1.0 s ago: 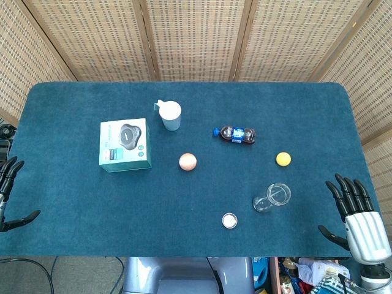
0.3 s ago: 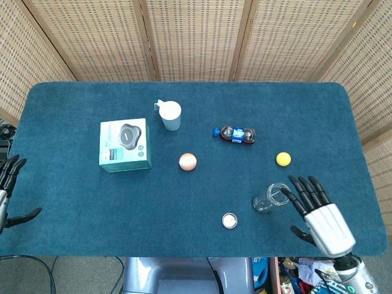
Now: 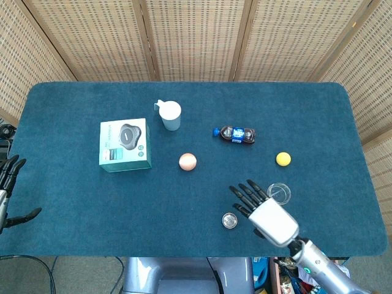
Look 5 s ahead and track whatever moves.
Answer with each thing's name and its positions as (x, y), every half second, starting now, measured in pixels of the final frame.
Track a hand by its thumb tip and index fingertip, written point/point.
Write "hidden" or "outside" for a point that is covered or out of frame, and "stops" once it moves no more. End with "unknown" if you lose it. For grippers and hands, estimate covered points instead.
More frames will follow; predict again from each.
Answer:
small round metal strainer: (230, 221) hidden hidden (230, 221) (230, 221) (230, 221) (227, 221) (221, 216) (230, 187) (264, 180) (280, 190)
right robot hand: (255, 231)/(233, 205) (223, 222)/(203, 204) (227, 223)/(211, 207) (233, 224)/(221, 209) (234, 225)/(224, 213) (234, 225)/(226, 214) (232, 225)/(224, 215) (225, 220)/(218, 210) (235, 191)/(229, 180) (268, 184)/(266, 175) (284, 192)/(283, 185)

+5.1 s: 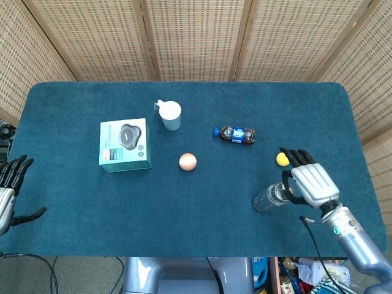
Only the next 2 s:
right robot hand: (287, 194)/(287, 187) (284, 195)/(284, 188) (287, 204)/(274, 161) (299, 206)/(290, 158) (323, 209)/(330, 161)

